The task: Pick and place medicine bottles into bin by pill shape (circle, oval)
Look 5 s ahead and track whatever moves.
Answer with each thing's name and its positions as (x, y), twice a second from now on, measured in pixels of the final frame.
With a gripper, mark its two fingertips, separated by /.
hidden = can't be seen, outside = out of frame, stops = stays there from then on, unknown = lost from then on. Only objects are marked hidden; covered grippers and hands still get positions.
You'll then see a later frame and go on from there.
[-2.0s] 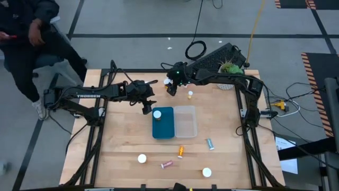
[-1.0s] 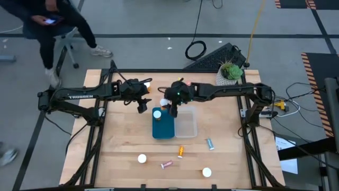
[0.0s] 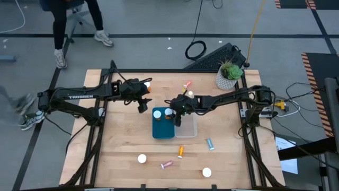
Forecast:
white-capped amber pill bottle: (147, 86) (147, 86) (147, 86) (147, 86) (147, 86) (147, 86) (147, 86) (147, 86) (147, 86) (149, 89) (153, 95)
robot's left gripper: (149, 93)/(152, 99) (150, 93)/(152, 99) (150, 92)/(152, 99) (149, 91)/(151, 98) (146, 86)/(149, 93) (142, 79)/(149, 86) (140, 79)/(148, 86) (143, 81)/(151, 88) (144, 82)/(150, 87) (145, 84)/(150, 88) (150, 84)/(154, 89)
robot's right gripper: (167, 115)/(169, 108) (167, 115)/(169, 109) (167, 115)/(168, 108) (168, 115)/(170, 105) (185, 115)/(186, 105) (194, 109)/(195, 98) stops

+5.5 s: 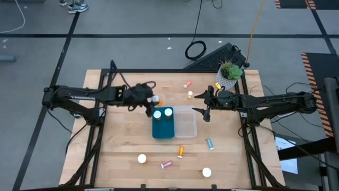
white-capped amber pill bottle: (157, 101) (160, 108) (163, 115) (167, 121) stops
robot's left gripper: (155, 96)/(159, 103) (164, 112)/(166, 120) (166, 118)/(168, 126) (166, 118)/(168, 125) (168, 118)/(170, 125) (168, 117)/(170, 124) (167, 115)/(170, 125) (168, 114)/(170, 124) (166, 117)/(169, 128) (167, 123)/(169, 134) (167, 124)/(169, 136)
robot's right gripper: (192, 107)/(194, 97) (192, 107)/(194, 97) (192, 112)/(193, 102) (192, 112)/(193, 102) (192, 112)/(193, 102) (192, 112)/(193, 102) (192, 112)/(193, 102) (192, 114)/(193, 104) (196, 131)/(195, 120) (211, 156)/(208, 144) (216, 169)/(213, 157)

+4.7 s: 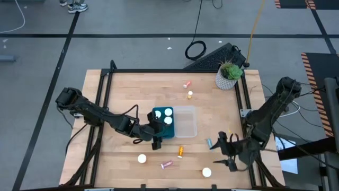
white-capped amber pill bottle: (207, 172) (207, 172) (207, 172) (207, 172) (206, 172) (202, 169) (194, 158) (189, 144) stops
robot's left gripper: (167, 124)/(169, 135) (167, 124)/(169, 135) (168, 122)/(170, 133) (169, 122)/(171, 133) (170, 124)/(172, 136) (170, 130)/(171, 142) (168, 133)/(169, 145) (170, 131)/(171, 144) (180, 135)/(180, 151) (188, 132)/(188, 148) (190, 135)/(189, 148)
robot's right gripper: (214, 162)/(210, 150) (218, 170)/(215, 159) (216, 177)/(212, 166) (209, 179)/(205, 168) (205, 176)/(202, 168) (203, 177)/(200, 170) (190, 164)/(189, 157) (184, 148)/(185, 141) stops

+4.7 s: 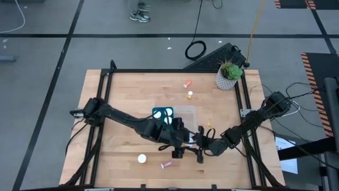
white-capped amber pill bottle: (188, 143) (188, 143) (189, 143) (188, 143) (186, 143) (174, 138) (162, 133) (158, 129) (159, 127) (159, 125) (159, 124)
robot's left gripper: (189, 132)/(189, 147) (190, 137)/(189, 148) (191, 137)/(190, 147) (190, 137)/(190, 147) (189, 138)/(188, 147) (175, 130)/(176, 139) (164, 123)/(166, 132) (160, 118)/(164, 125) stops
robot's right gripper: (184, 147)/(185, 140) (184, 148)/(185, 140) (184, 147)/(184, 140) (184, 148)/(184, 140) (184, 152)/(185, 139) (188, 154)/(188, 140) stops

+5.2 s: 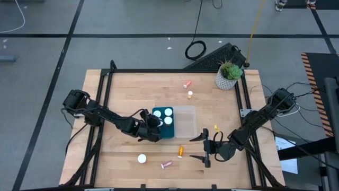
robot's left gripper: (158, 118)/(162, 125) (160, 117)/(164, 126) (155, 135)/(156, 145) (147, 153)/(147, 163) (146, 156)/(144, 169) (147, 156)/(143, 168) (145, 153)/(141, 164) (145, 153)/(141, 163) (145, 154)/(141, 162) (146, 153)/(143, 161) (159, 147)/(156, 156)

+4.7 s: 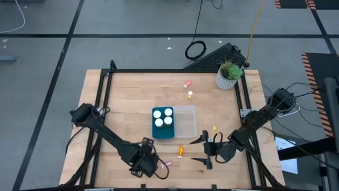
robot's left gripper: (149, 152)/(147, 160) (164, 141)/(161, 149) (169, 124)/(166, 133) (169, 124)/(167, 132) (169, 125)/(166, 133) (170, 124)/(168, 135) (160, 142)/(159, 154) (154, 148)/(154, 160) stops
robot's right gripper: (191, 158)/(190, 144) (192, 159)/(191, 145) (194, 162)/(192, 148) (195, 164)/(193, 150) (195, 164)/(193, 150) (195, 164)/(193, 150) (189, 169)/(187, 155) (174, 174)/(170, 161) (171, 170)/(168, 163) stops

